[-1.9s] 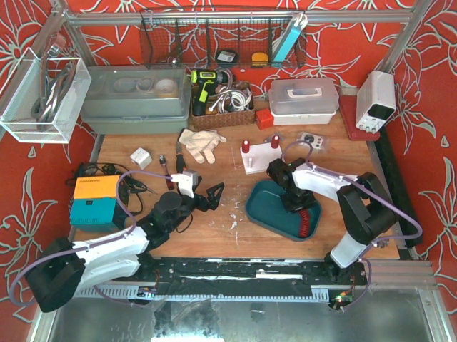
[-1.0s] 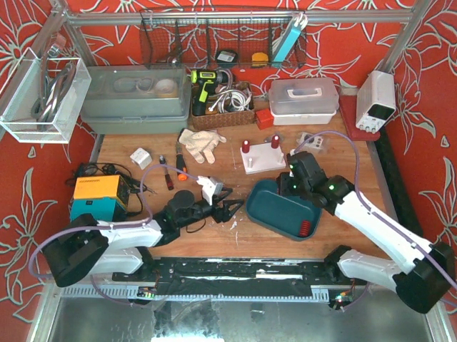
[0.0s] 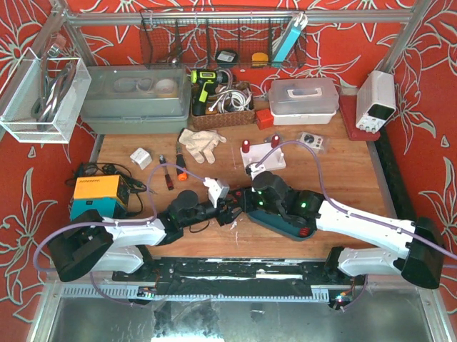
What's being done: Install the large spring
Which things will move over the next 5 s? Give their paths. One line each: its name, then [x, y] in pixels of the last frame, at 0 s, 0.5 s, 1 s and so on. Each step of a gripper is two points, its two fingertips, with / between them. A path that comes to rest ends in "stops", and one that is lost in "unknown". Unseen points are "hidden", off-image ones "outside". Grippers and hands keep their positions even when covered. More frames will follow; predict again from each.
red coil spring: [239, 195] [235, 202] [233, 205] [232, 206] [231, 207] [255, 182] [273, 159] [278, 150] [279, 154] [280, 158] [281, 158]
robot's left gripper: [241, 195]/[248, 205] [240, 201]/[244, 208] [239, 205]/[243, 213] [238, 205]/[241, 213] [237, 204]/[241, 212] [230, 190]/[244, 211] [224, 183]/[244, 200] [211, 178]/[233, 189] stops
robot's right gripper: [233, 192]/[241, 191] [232, 199]/[242, 195] [228, 202]/[238, 198] [227, 205]/[236, 201] [228, 205]/[235, 202] [242, 186]/[250, 184] [277, 148]/[285, 148] [281, 145]/[289, 146] [278, 148]/[286, 148] [276, 147]/[288, 147] [283, 160]/[297, 159]

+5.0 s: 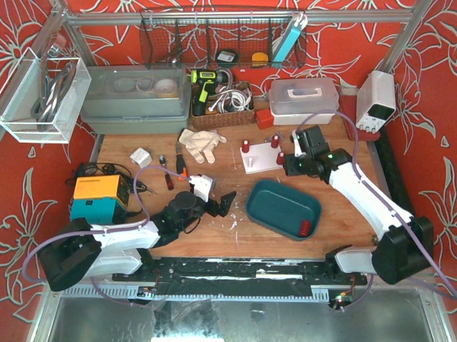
red coil spring: [305, 228] [305, 228] [305, 228] [305, 228] [305, 228] [302, 229] [301, 229] [301, 229] [301, 229] [295, 222] [290, 208]
robot's right gripper: [283, 166]/[297, 164] [283, 210]/[298, 211] [297, 213]/[312, 218] [297, 214]/[314, 219] [295, 218]/[311, 223] [291, 220]/[305, 224] [290, 217]/[297, 219] [285, 207]/[298, 208] [290, 228]/[309, 226] [290, 225]/[299, 225] [286, 206]/[294, 206]

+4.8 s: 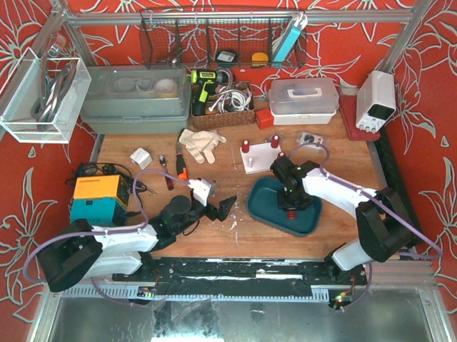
red coil spring: [291, 212] [288, 200] [263, 192] [242, 191] [233, 195] [230, 199] [242, 184] hidden [248, 154] [248, 157] [249, 161]
robot's left gripper: [215, 182]/[236, 197] [219, 185]/[237, 199] [234, 191]/[244, 203] [233, 190]/[244, 203] [237, 195]/[240, 198] [236, 200]/[240, 206] [229, 190]/[242, 206] [217, 182]/[237, 196] [209, 179]/[232, 189] stops
robot's right gripper: [286, 209]/[295, 208] [283, 196]/[291, 195] [265, 180]/[272, 181] [235, 187]/[242, 186] [228, 189]/[235, 188] [225, 194]/[232, 193] [228, 192]/[235, 190] [251, 159]/[259, 157] [246, 145]/[254, 144] [245, 148]/[252, 147] [244, 153]/[252, 151]

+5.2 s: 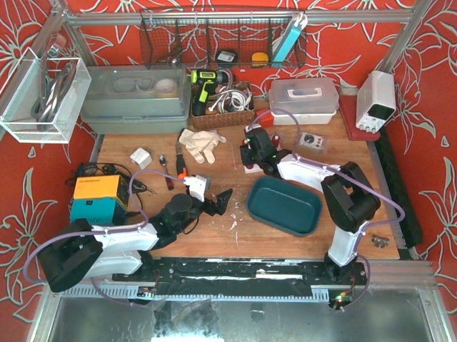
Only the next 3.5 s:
robot's left gripper: [209, 179]/[231, 190] [204, 174]/[228, 185] [193, 156]/[219, 165] [154, 157]/[181, 158] [153, 164]/[179, 166] stops
robot's right gripper: [242, 150]/[254, 147] [277, 126]/[306, 124] [318, 148]/[347, 150] [323, 152]/[352, 154] [316, 165]/[343, 166] stops

